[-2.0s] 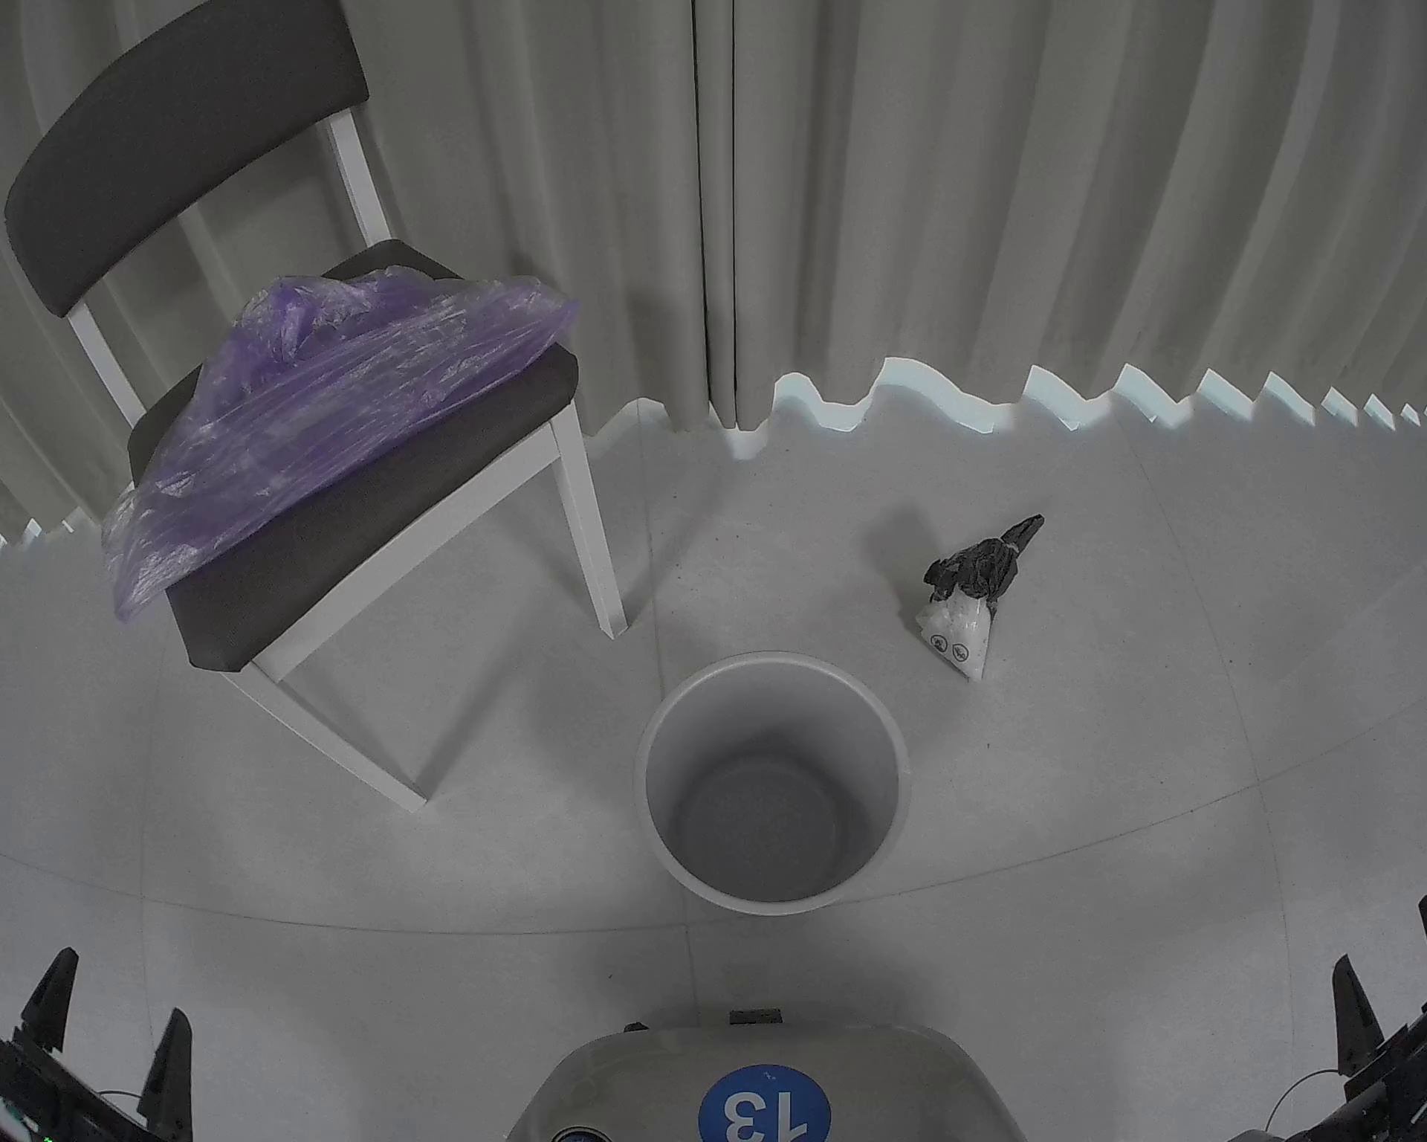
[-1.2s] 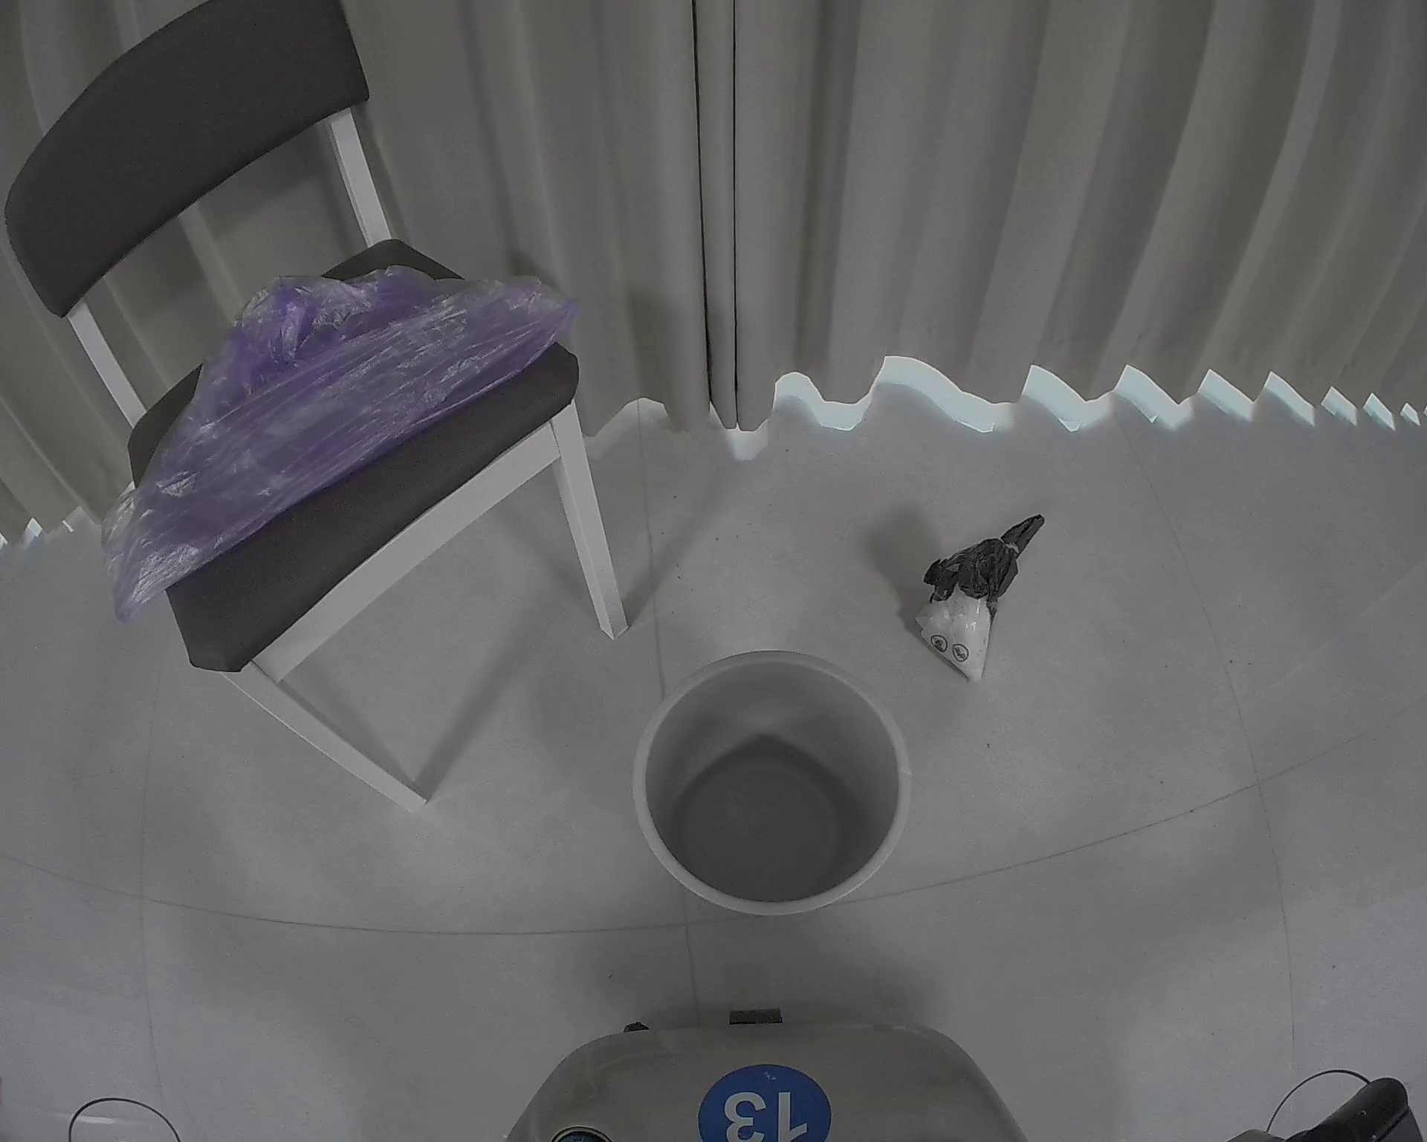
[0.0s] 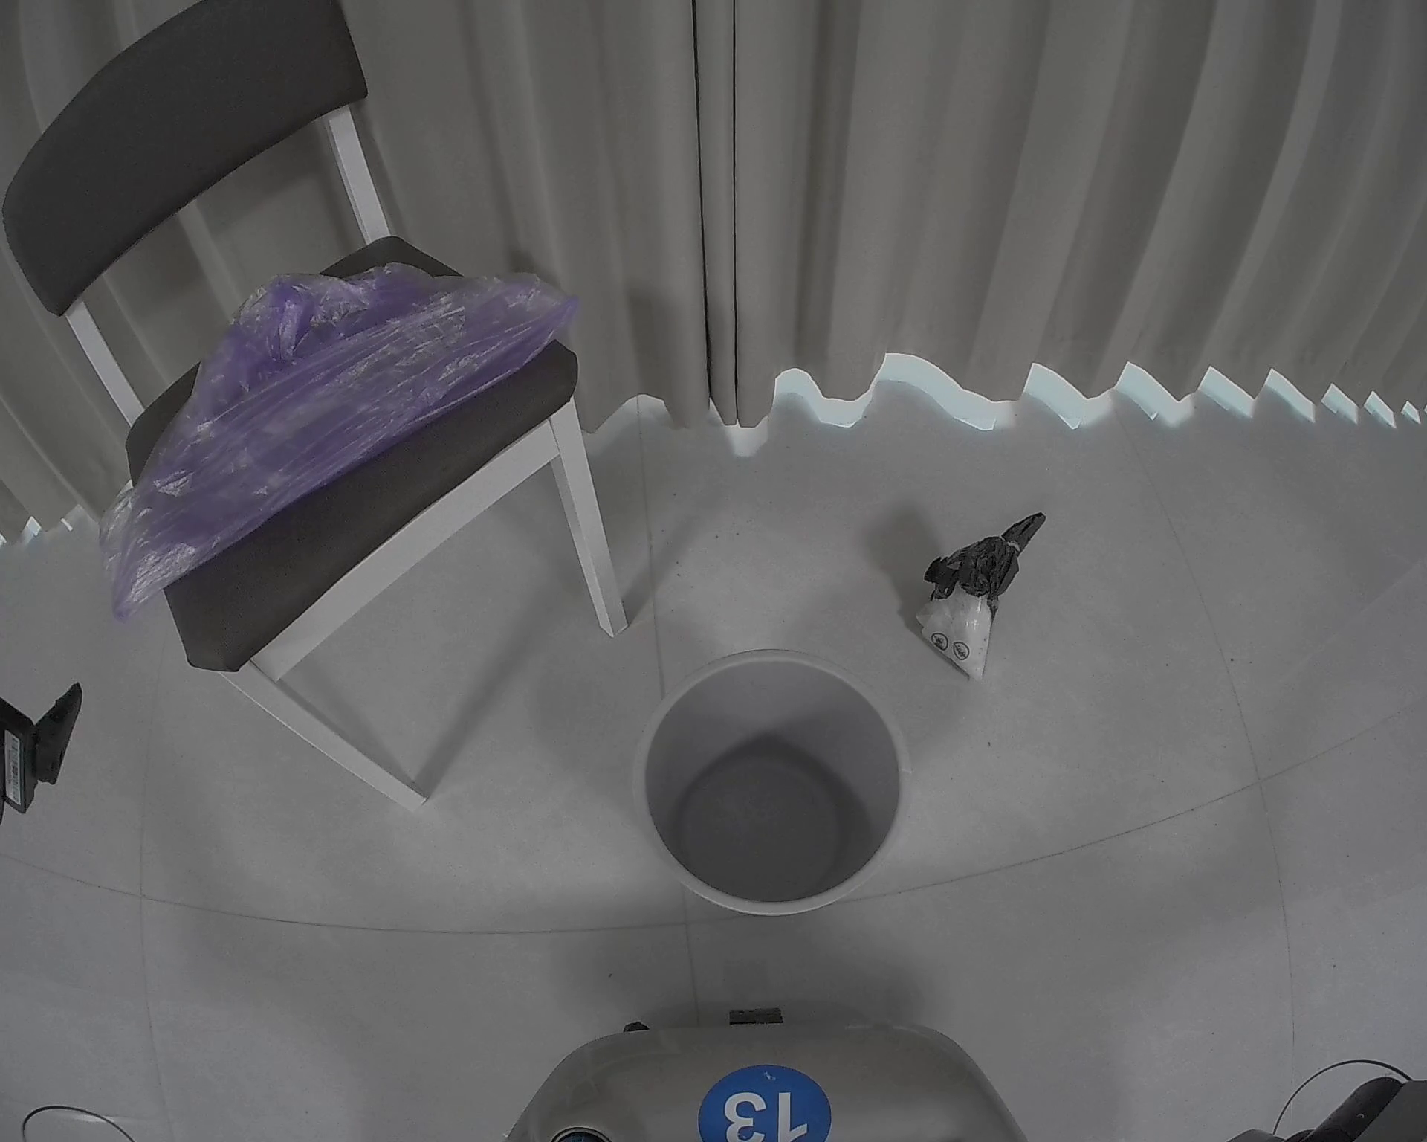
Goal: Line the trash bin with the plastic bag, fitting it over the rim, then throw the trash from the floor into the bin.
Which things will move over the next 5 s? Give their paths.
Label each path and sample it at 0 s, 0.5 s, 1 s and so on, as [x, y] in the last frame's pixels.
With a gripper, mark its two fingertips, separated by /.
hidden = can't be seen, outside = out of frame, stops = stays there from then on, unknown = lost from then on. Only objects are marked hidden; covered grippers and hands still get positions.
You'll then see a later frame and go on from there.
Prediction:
robot's left gripper: outside/[80, 701] [17, 630]/[112, 705] [49, 561]/[140, 620] [67, 559]/[156, 612] [51, 530]/[144, 569] [27, 523]/[121, 554] [46, 550]/[139, 581] [55, 596]/[150, 633] [59, 575]/[152, 608] [37, 539]/[132, 564] [37, 549]/[131, 573]
robot's right gripper: outside [1414, 419]/[1422, 473] [1411, 425]/[1417, 486] [1423, 412]/[1426, 475] outside stops

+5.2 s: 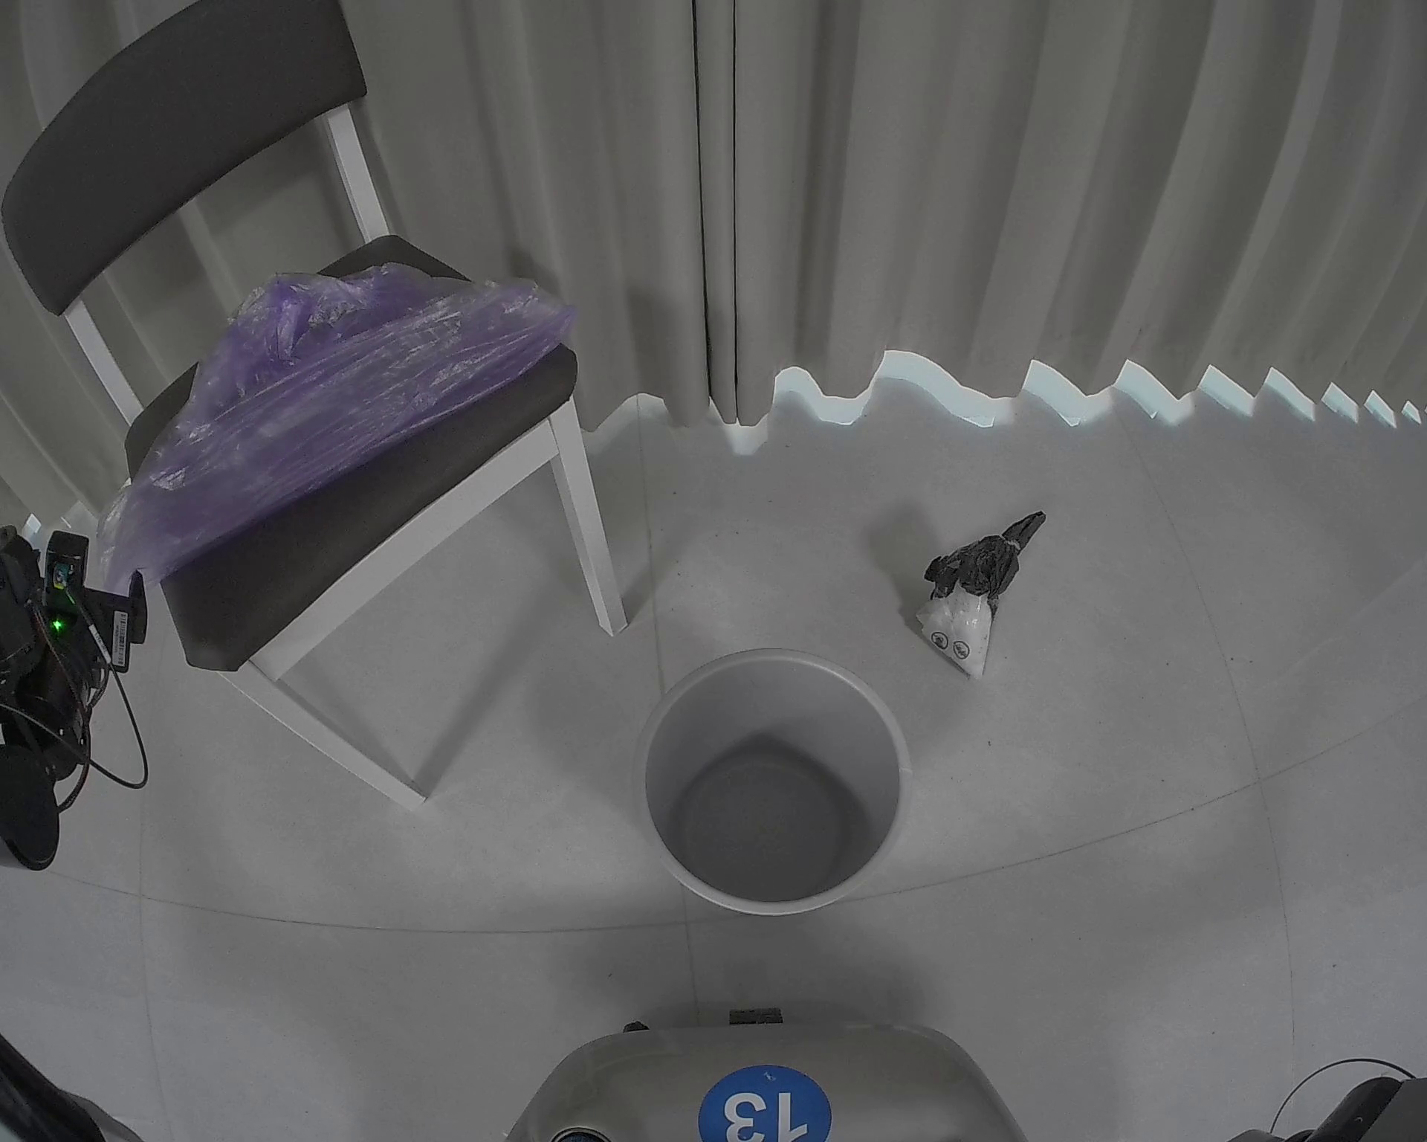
purple plastic bag: [319, 402] [319, 402] [318, 403] [317, 407] [323, 400] [342, 380] [355, 344] [348, 248] [318, 252] [340, 259] [404, 298]
robot's left gripper: [43, 562]/[138, 588] [45, 561]/[138, 583] [74, 575]/[108, 583] [83, 564]/[87, 566] [79, 504]/[84, 504] [110, 394]/[115, 393] [146, 233]/[152, 230] [175, 89]/[181, 86] [204, 22]/[211, 18] outside outside
robot's right gripper: outside outside outside outside [1396, 435]/[1401, 485] [1267, 468]/[1312, 514] [1192, 527]/[1244, 564] [1143, 562]/[1208, 592] [1110, 590]/[1181, 612] [1081, 615]/[1155, 632] [1081, 604]/[1151, 629]

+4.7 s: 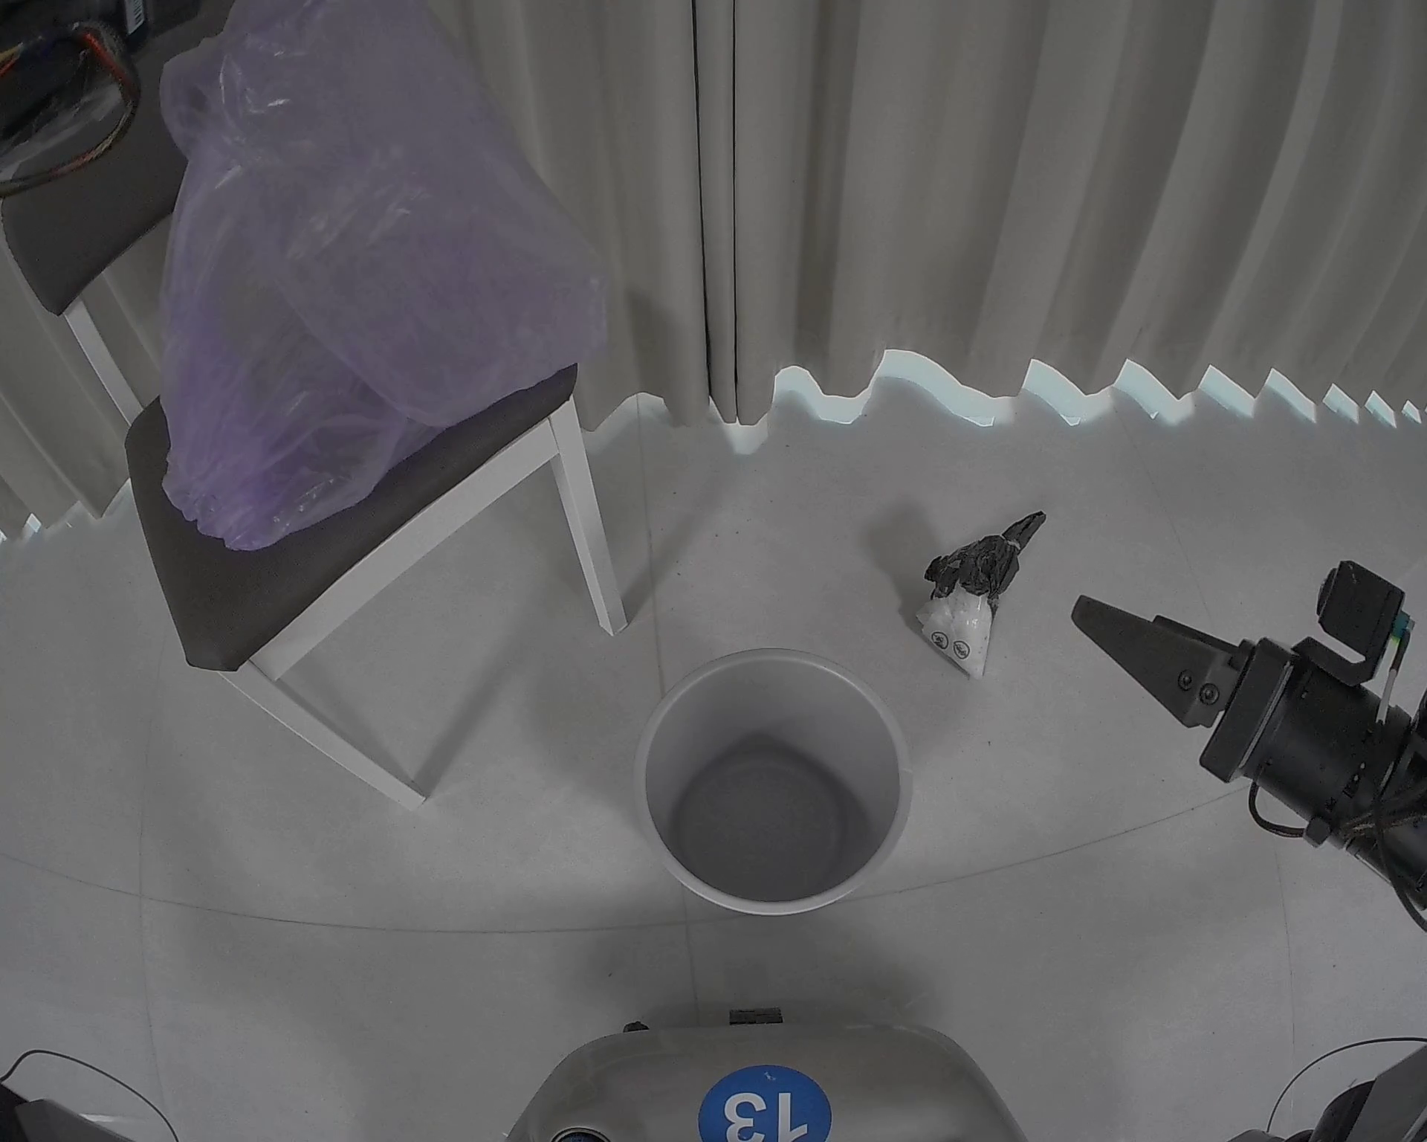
purple plastic bag: [361, 259] [433, 324] [493, 388] [504, 446] [536, 358] [537, 292] [524, 317] [532, 356] [576, 350] [605, 360] [603, 414]
robot's right gripper: [1080, 613]/[1152, 633] [1085, 599]/[1153, 626] [1073, 588]/[1142, 627] [957, 637]/[1036, 678] [888, 733]/[973, 759] [885, 691]/[967, 728] [871, 605]/[943, 660] [814, 675]/[887, 718] [801, 702]/[875, 743] [806, 717]/[880, 757] [830, 725]/[870, 746]

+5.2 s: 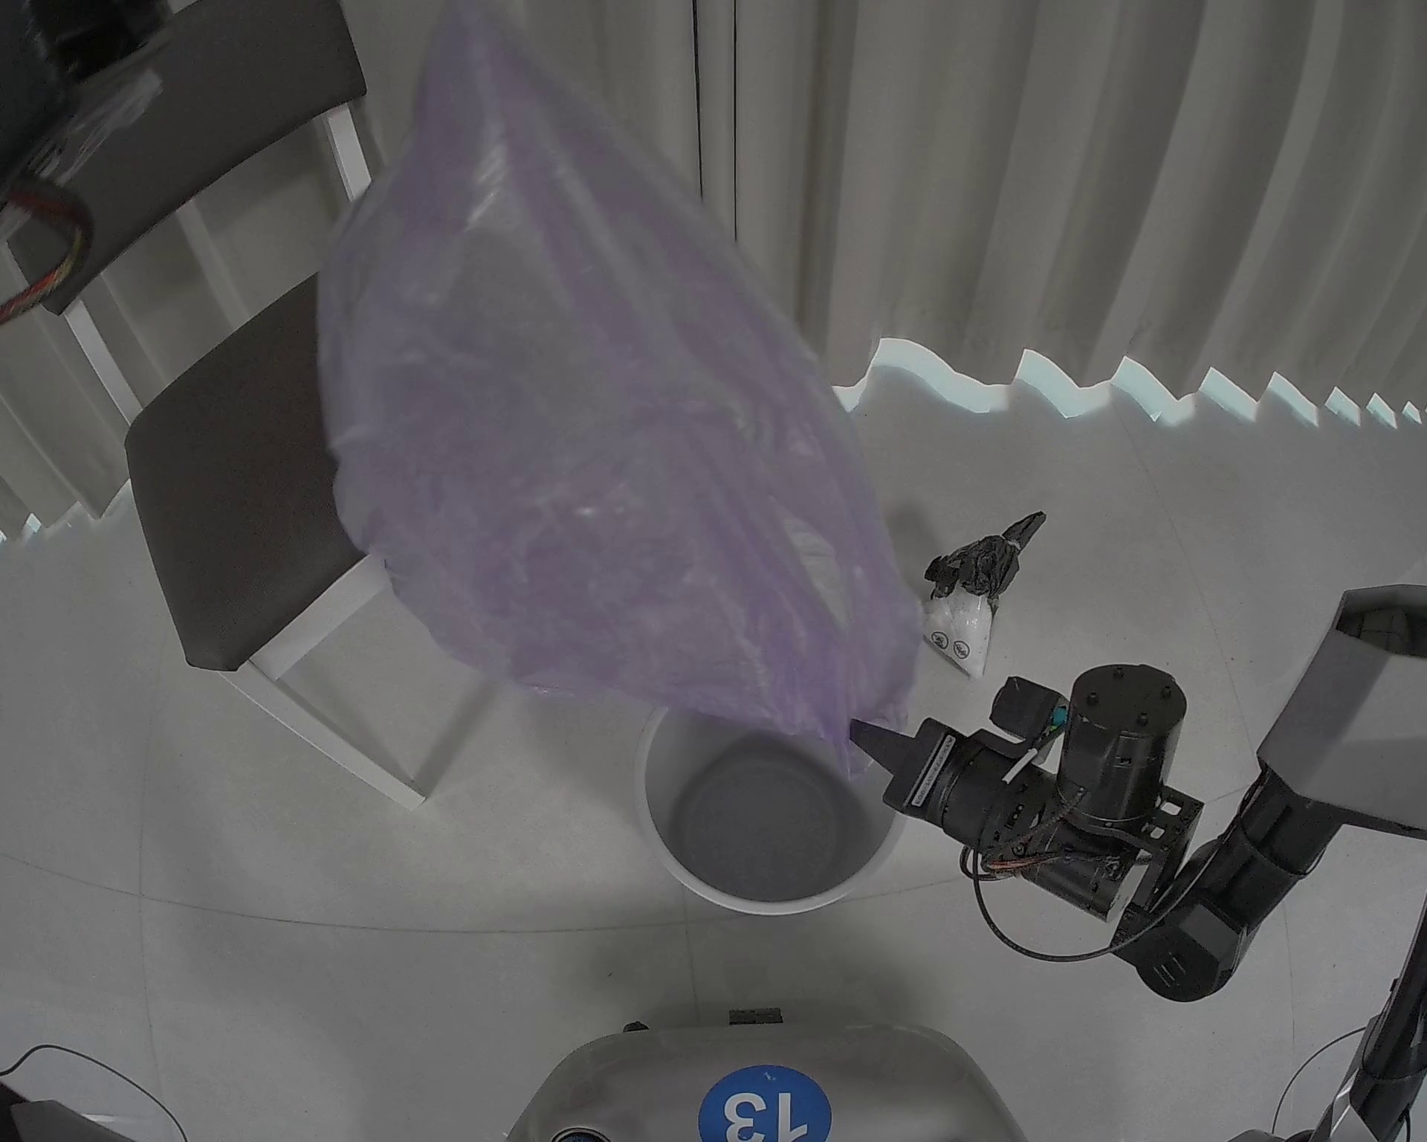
purple plastic bag: [602, 435] [538, 636] [631, 726] [705, 703] [783, 585] [854, 484] [892, 432] [889, 410] [884, 407] stops
robot's left gripper: outside outside [327, 342]/[334, 342] [263, 698]/[376, 766] [281, 894]/[388, 1016] [354, 843]/[473, 952] [477, 828]/[606, 911] [492, 804]/[621, 868] [449, 723]/[576, 764] [457, 698]/[583, 733] [514, 735]/[643, 782]
robot's right gripper: [850, 733]/[853, 735] [871, 708]/[874, 709] [906, 703]/[910, 704] [926, 526]/[931, 528] [930, 342]/[936, 344] [931, 255]/[938, 258] [936, 90]/[944, 95] [959, 5]/[967, 12] outside outside outside

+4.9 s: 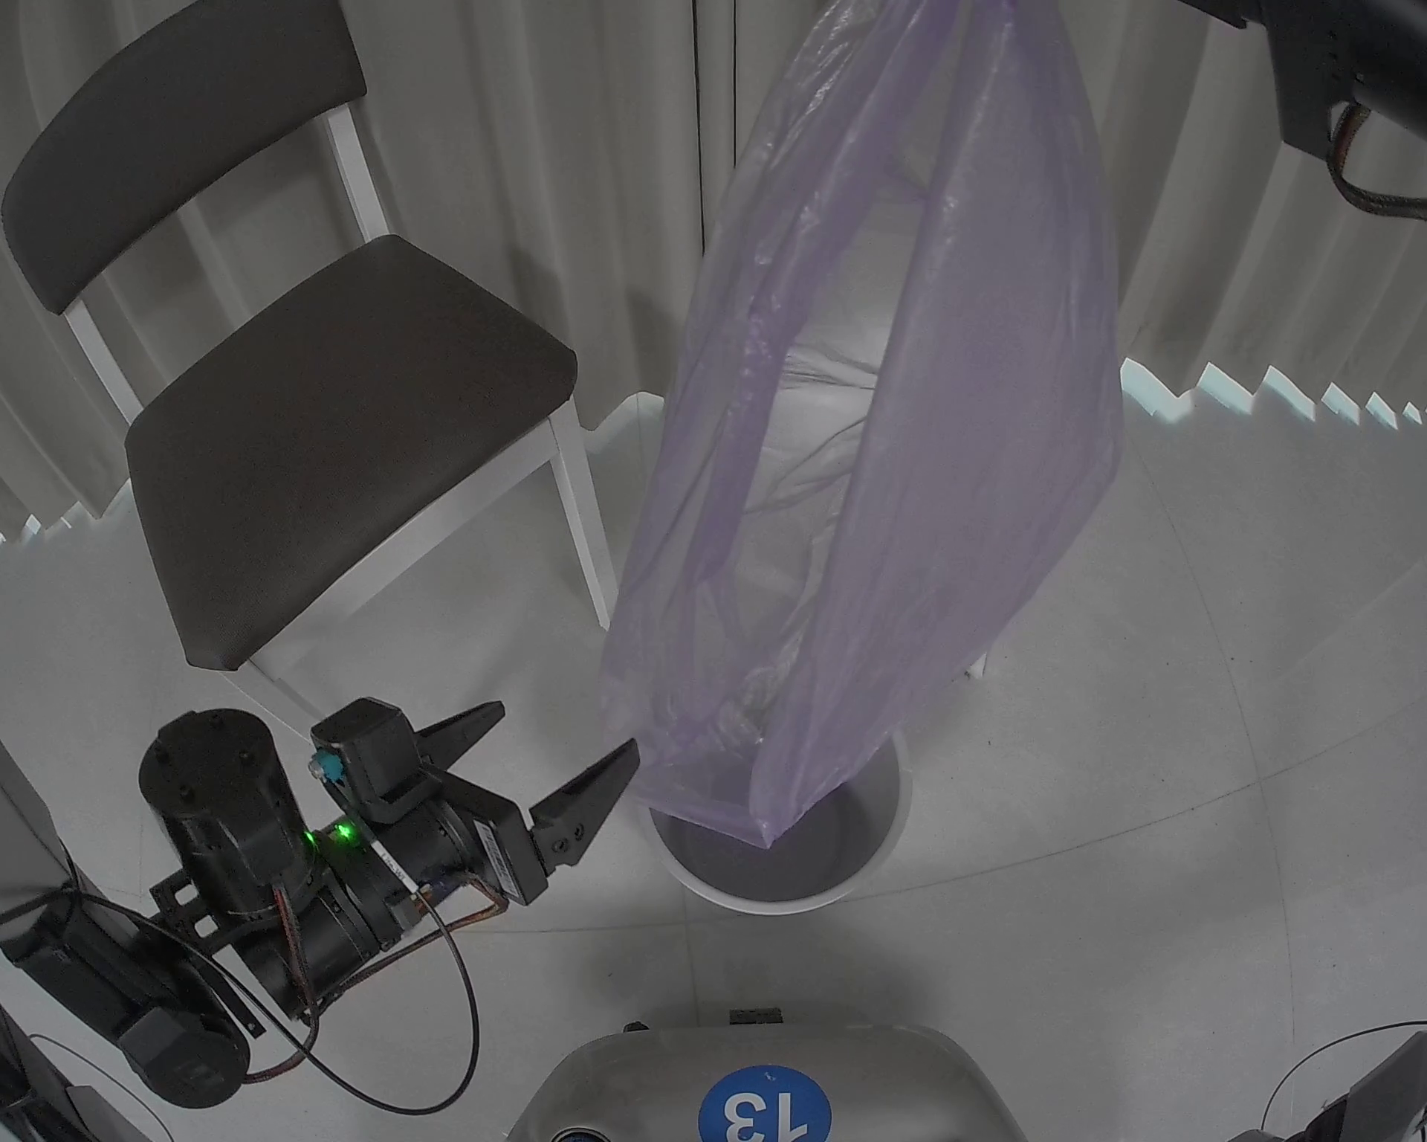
purple plastic bag: [878, 408] [865, 433] [825, 419] [811, 410] [797, 401] [777, 446] [771, 556] [782, 631] [813, 650] [810, 695] [796, 737]
robot's left gripper: [508, 723]/[637, 768] [537, 758]/[667, 812] [553, 773]/[680, 828] [562, 764]/[682, 808] [615, 785]/[621, 787] [553, 724]/[559, 726] [501, 696]/[506, 698] [480, 670]/[486, 673] [479, 661]/[486, 664] [440, 682]/[445, 685] [459, 694]/[465, 697]
robot's right gripper: outside outside outside outside outside [1007, 99]/[1015, 107] [1113, 287]/[1119, 290] [1148, 493]/[1153, 493] [1229, 550]/[1232, 548] [1243, 652]/[1246, 650] [1206, 709]/[1209, 706]

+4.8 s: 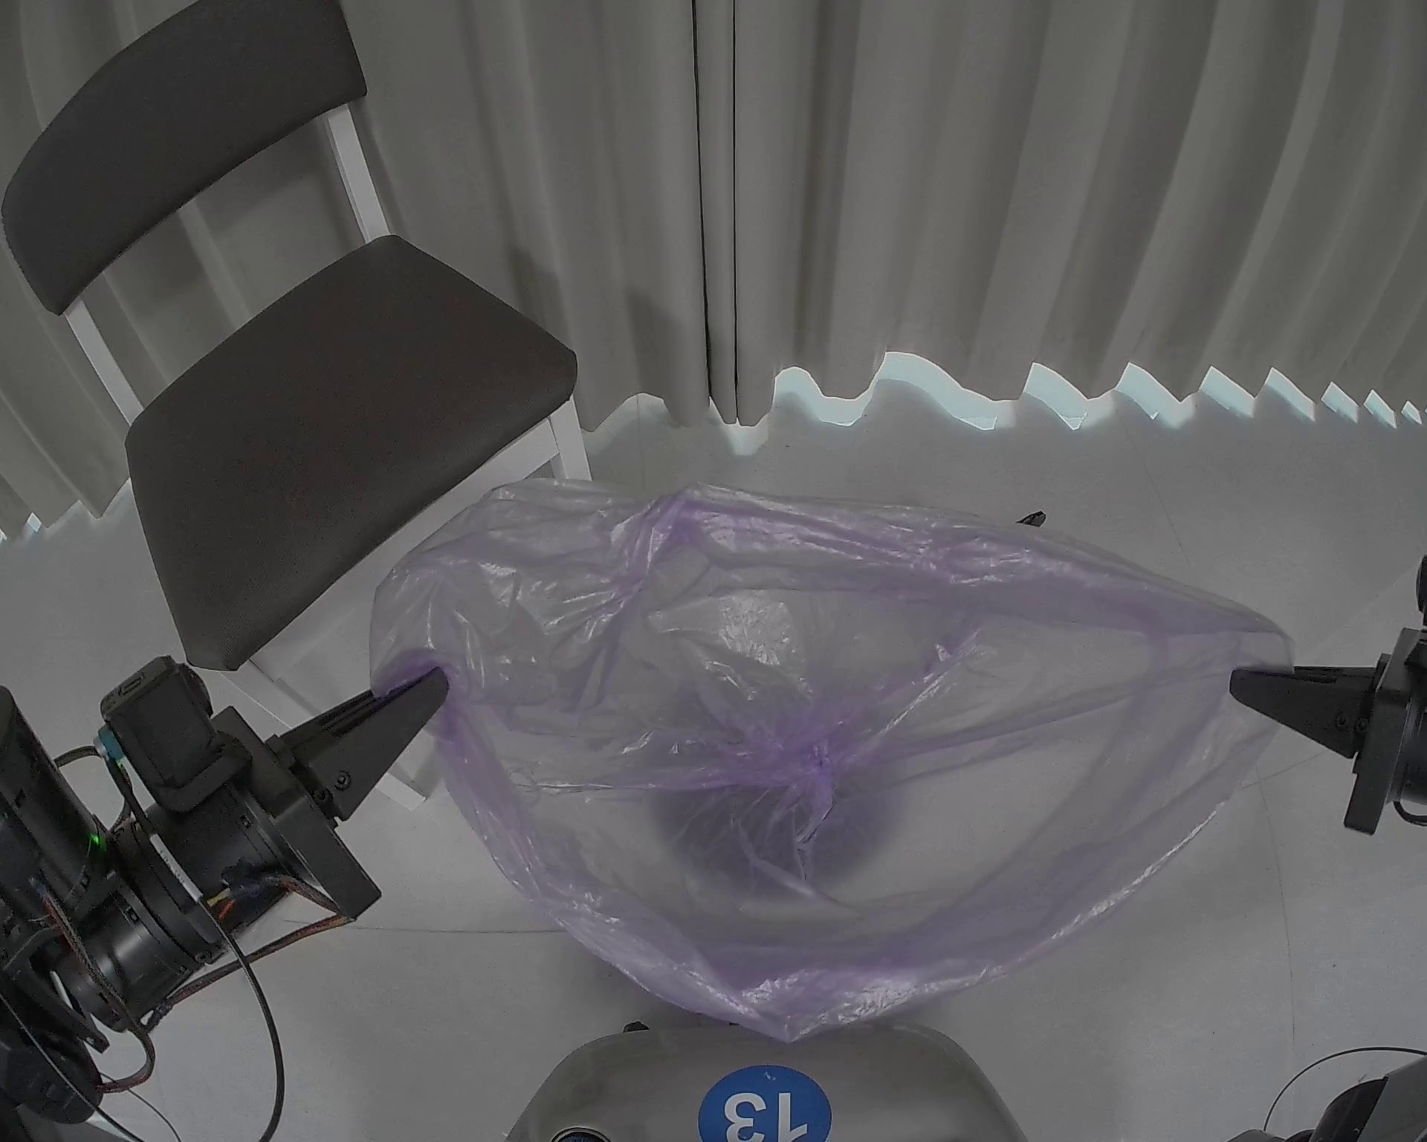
purple plastic bag: [803, 727] [785, 752] [792, 754] [808, 766] [822, 778] [832, 795] [840, 815] [819, 799] [783, 782] [787, 803] [796, 810]
robot's left gripper: [442, 690]/[447, 692] [478, 703]/[484, 704] [538, 708]/[543, 708] [594, 740]/[599, 740] [639, 729]/[644, 728] [671, 719]/[675, 718] [702, 711]/[706, 710] [673, 714]/[677, 713] [623, 754]/[628, 753] [619, 791]/[625, 790] [607, 823]/[613, 823]
robot's right gripper: [1232, 693]/[1235, 691] [1145, 719]/[1149, 717] [1098, 729]/[1102, 728] [1064, 740]/[1067, 739] [1068, 765]/[1072, 765] [1064, 810]/[1068, 809] [1058, 932]/[1062, 930] [1012, 844]/[1016, 843] [927, 744]/[931, 744] [964, 793]/[968, 792] [996, 801]/[1000, 800]

